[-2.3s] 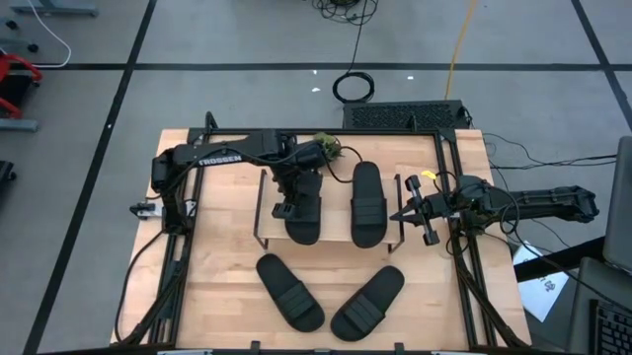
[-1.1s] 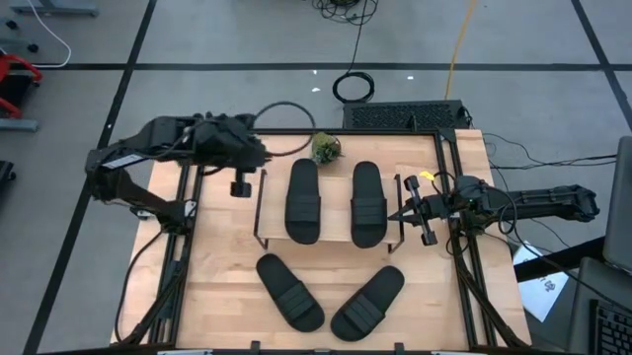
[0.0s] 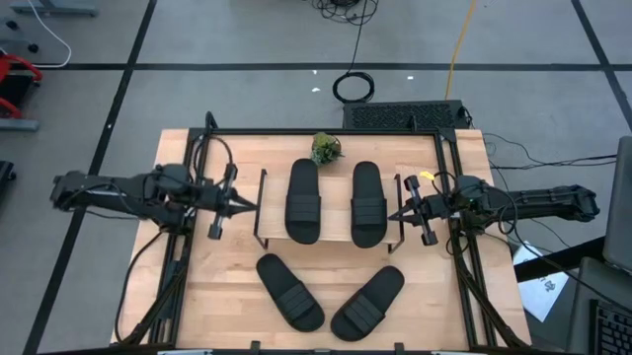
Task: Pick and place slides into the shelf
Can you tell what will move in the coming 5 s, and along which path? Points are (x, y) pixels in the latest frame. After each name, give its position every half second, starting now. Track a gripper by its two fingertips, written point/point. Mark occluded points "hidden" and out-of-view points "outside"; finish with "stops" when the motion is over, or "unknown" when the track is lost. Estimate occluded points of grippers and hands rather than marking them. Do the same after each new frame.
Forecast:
robot's left gripper: (259, 208)/(259, 208) (239, 195)/(239, 195) (244, 207)/(244, 207) stops
robot's right gripper: (389, 218)/(389, 218) (391, 219)/(391, 219) (391, 219)/(391, 219) (405, 219)/(405, 219) (409, 253)/(409, 253) (400, 298)/(394, 290) (388, 303)/(384, 289) (382, 310)/(382, 297) (375, 313)/(377, 303) (366, 317)/(368, 307) (364, 314)/(365, 310)

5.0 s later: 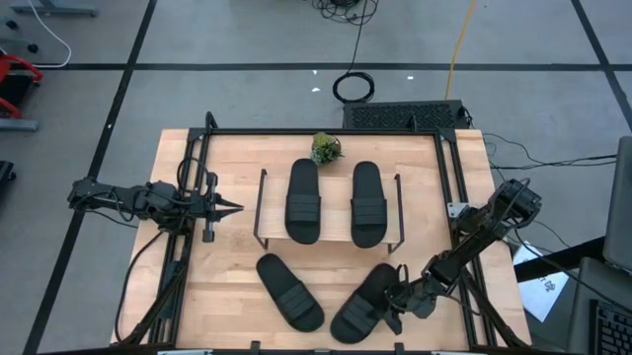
black slide sandal: (364, 304) (359, 291) (356, 280) (356, 273) (357, 265) (352, 283) stops
robot's right gripper: (364, 314)/(365, 310) (355, 312)/(355, 312) (360, 290)/(360, 290) (360, 287)/(360, 287) (357, 277)/(357, 274) (358, 289)/(357, 277) (366, 307)/(364, 294) (359, 301)/(359, 297) (342, 297)/(342, 293) (343, 317)/(345, 301) (345, 313)/(348, 298)

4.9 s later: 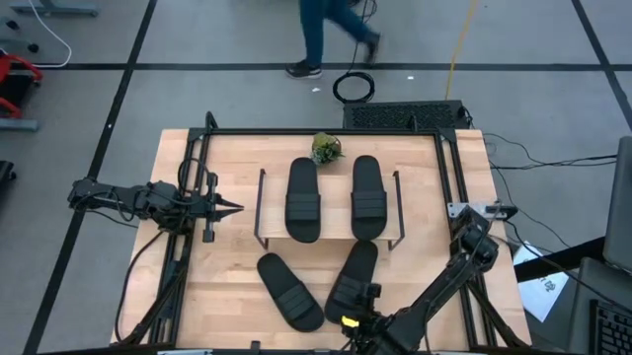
black slide sandal: (352, 283) (355, 280) (360, 277) (364, 275) (363, 274) (363, 273) (361, 273) (358, 272) (356, 271) (352, 268) (350, 264)
robot's right gripper: (346, 314)/(349, 298) (351, 298)/(356, 284) (359, 289)/(363, 280) (364, 280)/(364, 280) (353, 298)/(354, 293) (359, 291)/(364, 279) (366, 279)/(370, 270) (364, 271)/(365, 268) (356, 281)/(356, 281) (350, 276)/(350, 276) (349, 275)/(349, 275)

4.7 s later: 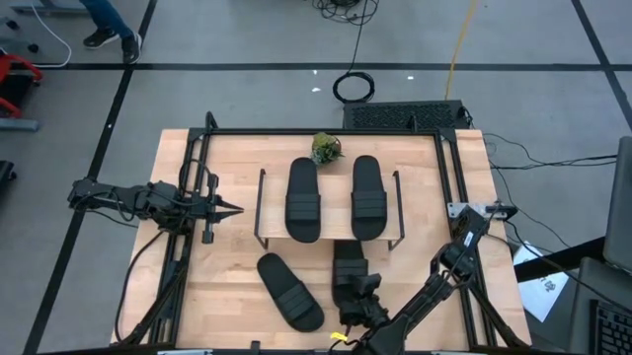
black slide sandal: (350, 266) (350, 262) (358, 255) (366, 249) stops
robot's left gripper: (244, 210)/(244, 212) (244, 210)/(244, 212) (244, 210)/(244, 212) (244, 210)/(244, 212) (244, 210)/(244, 212) (244, 210)/(244, 212) (244, 210)/(244, 212) (244, 211)/(244, 213) (237, 187)/(238, 189) (236, 181)/(237, 183) (248, 193)/(249, 194)
robot's right gripper: (349, 275)/(349, 275) (350, 271)/(350, 271) (362, 253)/(362, 253) (368, 246)/(368, 246) (365, 249)/(365, 249) (366, 257)/(367, 251) (367, 270)/(369, 261) (371, 275)/(371, 274) (405, 210)/(405, 210) (410, 209)/(410, 209) (413, 213)/(413, 213)

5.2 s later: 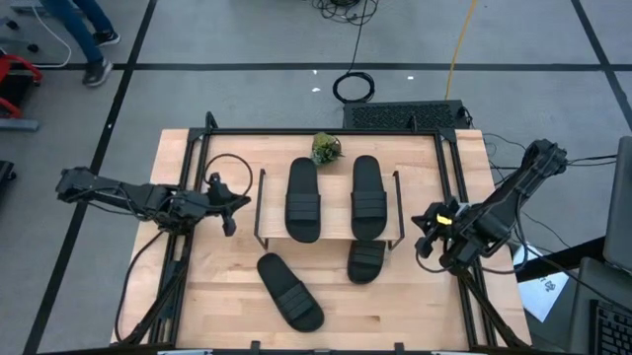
robot's left gripper: (250, 198)/(251, 200) (254, 203)/(254, 204) (259, 215)/(259, 216) (262, 229)/(262, 231) (260, 229)/(260, 230) (259, 228)/(259, 230) (256, 218)/(256, 220) (255, 210)/(255, 212) (248, 198)/(249, 199) (243, 209)/(244, 211) (244, 260)/(244, 260)
robot's right gripper: (411, 217)/(411, 217) (403, 220)/(403, 220) (398, 224)/(398, 224) (398, 218)/(398, 218) (397, 217)/(397, 217) (397, 216)/(397, 216) (397, 218)/(399, 213) (399, 217)/(400, 214) (401, 216)/(402, 215) (416, 212)/(416, 212) (416, 215)/(416, 215)

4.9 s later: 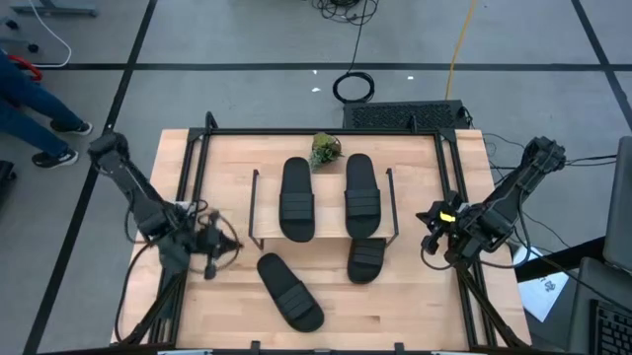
robot's left gripper: (244, 246)/(243, 247) (246, 259)/(246, 259) (247, 281)/(247, 281) (258, 289)/(258, 289) (258, 287)/(258, 287) (266, 284)/(266, 284) (281, 270)/(281, 270) (268, 308)/(268, 308) (278, 297)/(278, 299) (290, 306)/(288, 323) (298, 303)/(295, 321)
robot's right gripper: (416, 214)/(416, 214) (410, 229)/(410, 229) (411, 252)/(411, 252) (392, 305)/(392, 305) (354, 299)/(354, 299) (341, 294)/(341, 294) (330, 296)/(330, 296) (338, 304)/(338, 304) (375, 317)/(375, 317) (375, 305)/(375, 305) (375, 305)/(375, 305)

